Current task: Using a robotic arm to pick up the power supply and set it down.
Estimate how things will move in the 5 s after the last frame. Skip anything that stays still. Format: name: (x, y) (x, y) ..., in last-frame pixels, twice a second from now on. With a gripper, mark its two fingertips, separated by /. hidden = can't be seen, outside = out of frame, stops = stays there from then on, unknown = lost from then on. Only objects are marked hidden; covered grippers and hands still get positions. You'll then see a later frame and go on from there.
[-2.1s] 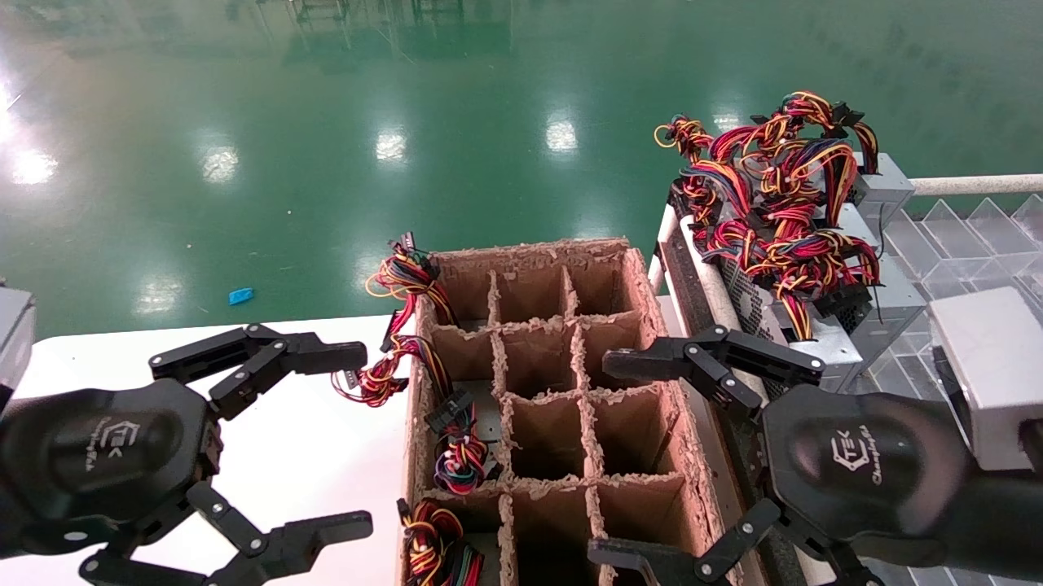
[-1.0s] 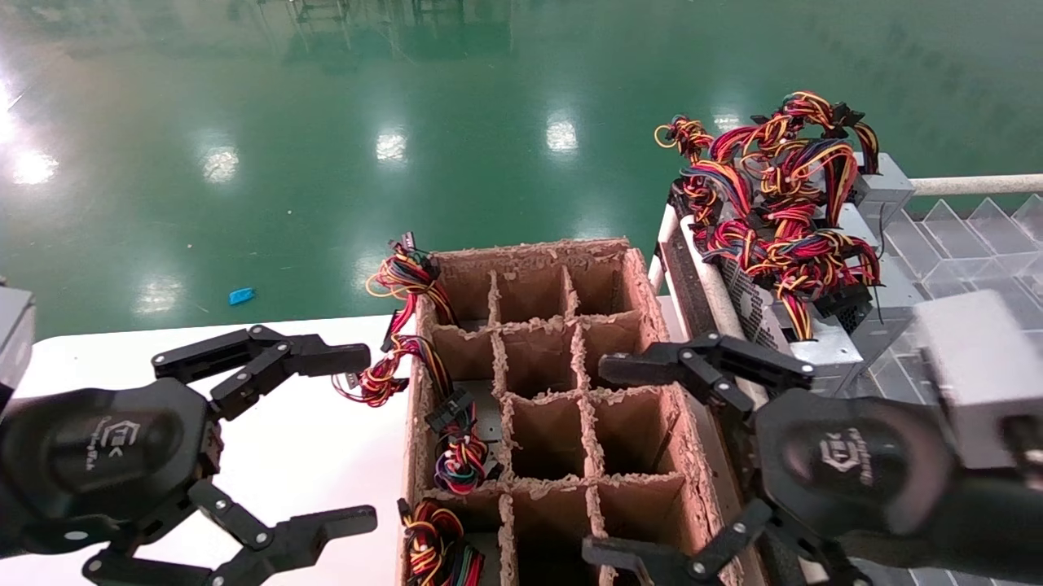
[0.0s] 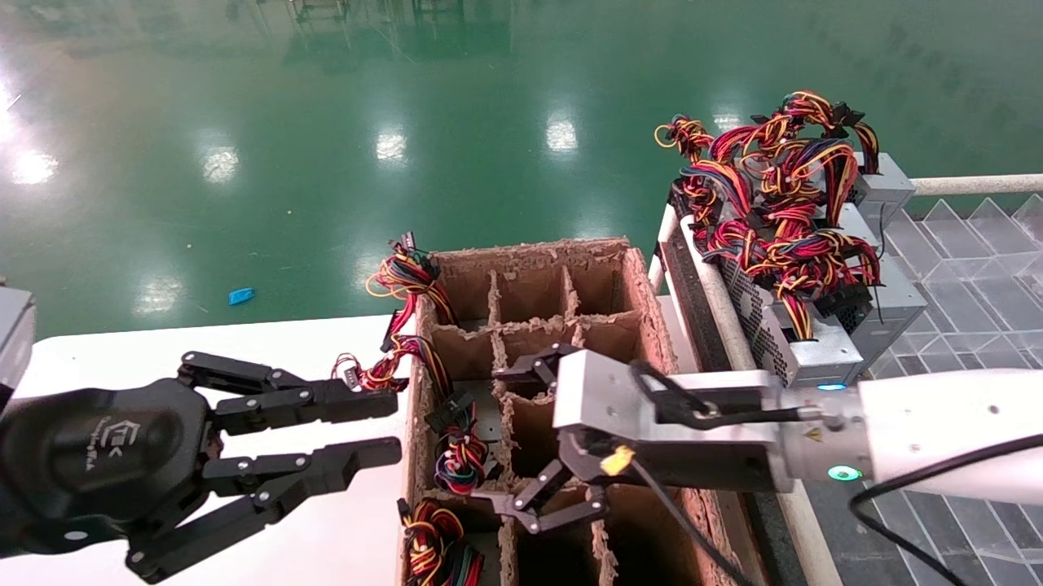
gray power supply with colored cables: (466, 443) (466, 443) (466, 443) (466, 443) (466, 443) (466, 443) (466, 441) (464, 438) (467, 426) (473, 396) (470, 340)
robot's left gripper: (397, 461)/(394, 402) (400, 437)/(399, 423) stops
robot's right gripper: (502, 506)/(514, 411) (472, 503)/(484, 418) (464, 501)/(473, 442) (458, 504)/(462, 471) (463, 513)/(469, 463) (469, 512)/(477, 442) (463, 499)/(469, 447) (459, 461)/(462, 440) (463, 414)/(465, 397) (460, 354)/(458, 334) (471, 285)/(463, 264)

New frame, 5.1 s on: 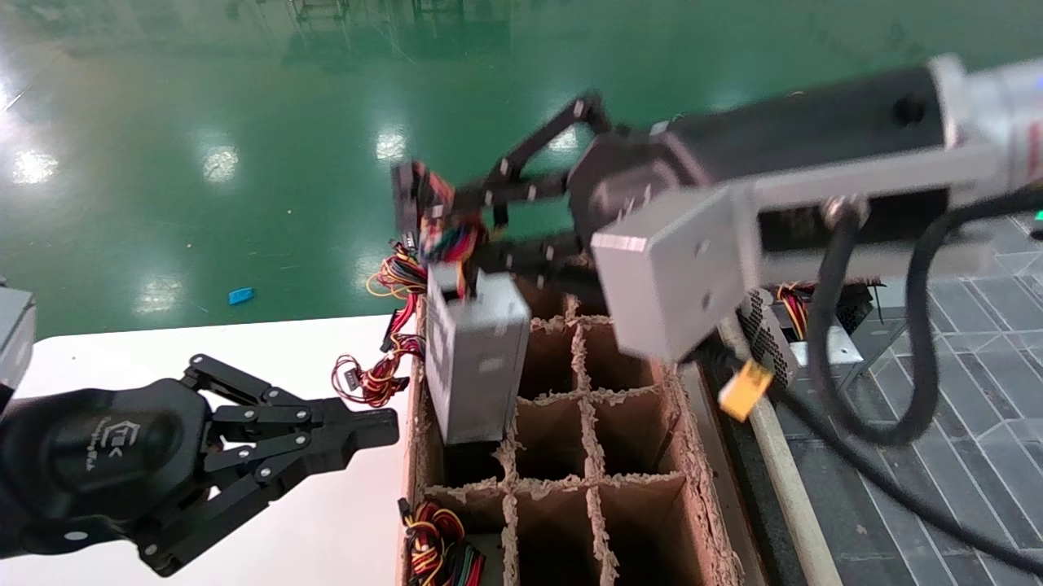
gray power supply with colored cables: (469, 329) (564, 151) (717, 36) (860, 26) (965, 90) (956, 148) (954, 176) (955, 183) (954, 189) (941, 198) (928, 206)
robot's right gripper: (481, 256)/(474, 234) (593, 57)/(590, 33) outside outside outside outside (1039, 83)/outside outside (1039, 102)/outside (975, 122)/(984, 107) (978, 119)/(987, 104)

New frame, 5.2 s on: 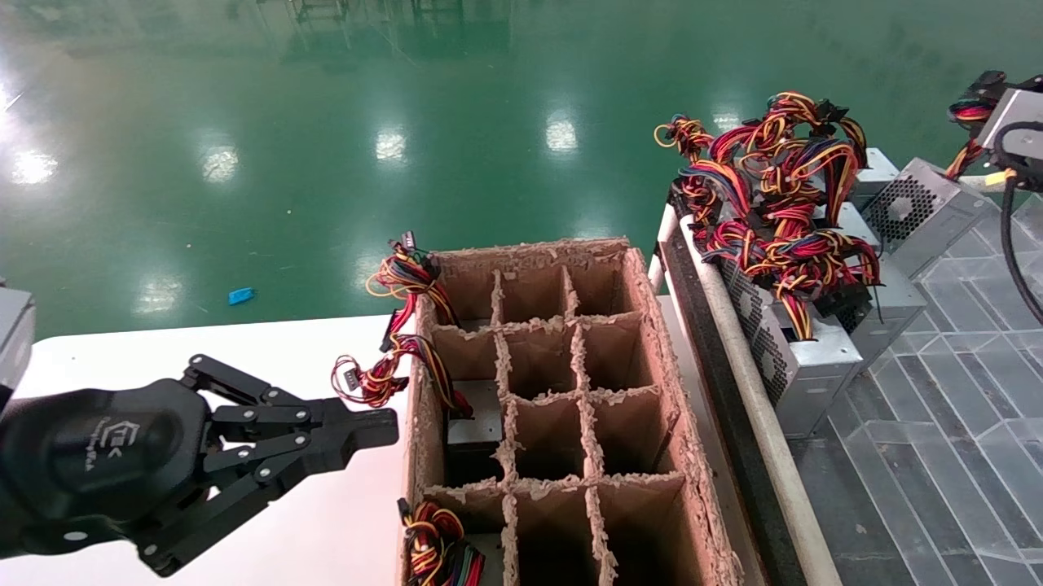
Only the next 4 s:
gray power supply with colored cables: (922, 210) (899, 215) (882, 226) (873, 233) stops
robot's right gripper: (984, 120)/(993, 105) (940, 129)/(947, 115) (886, 162)/(891, 149) (876, 167)/(882, 153) (868, 173)/(882, 145) (854, 149)/(894, 89) (865, 129)/(925, 49) (819, 151)/(877, 69) (749, 219)/(794, 137)

